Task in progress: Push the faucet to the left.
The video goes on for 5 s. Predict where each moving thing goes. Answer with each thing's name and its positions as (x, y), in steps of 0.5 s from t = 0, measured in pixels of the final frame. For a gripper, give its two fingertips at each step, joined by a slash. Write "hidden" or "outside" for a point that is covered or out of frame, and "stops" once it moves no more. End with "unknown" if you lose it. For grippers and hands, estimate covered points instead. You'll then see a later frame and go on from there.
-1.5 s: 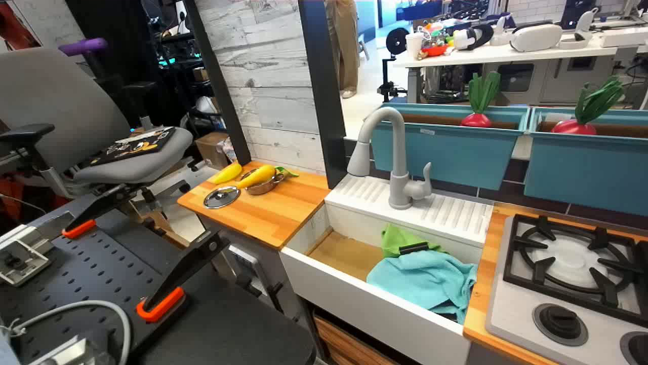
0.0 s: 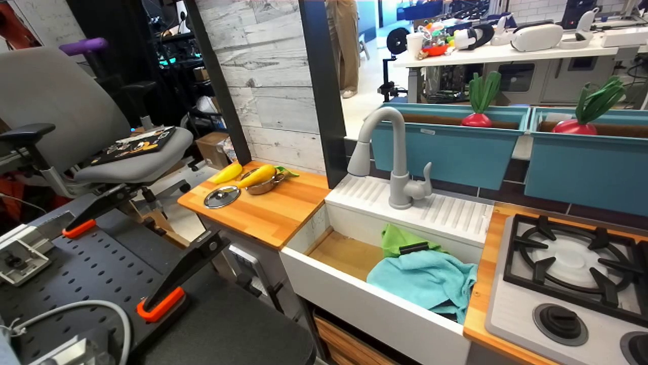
gripper: outside outside/(227, 2) (356, 78)/(307, 71) (397, 135)/(349, 121) (392, 148)/(351, 132) (373, 151)/(359, 144) (365, 149)/(362, 148) (358, 144)/(356, 142) (354, 134)/(352, 132) (355, 132)/(352, 129) (357, 129)/(340, 110)

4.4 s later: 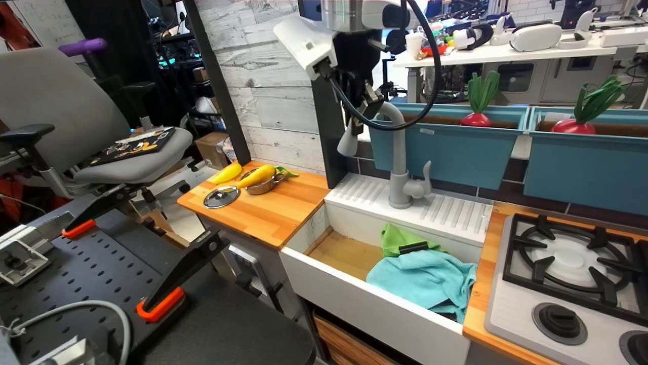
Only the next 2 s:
gripper: (354, 133)/(353, 131) (357, 130)/(342, 114) (358, 127)/(336, 103) (354, 103)/(328, 80) (289, 82)/(251, 64)

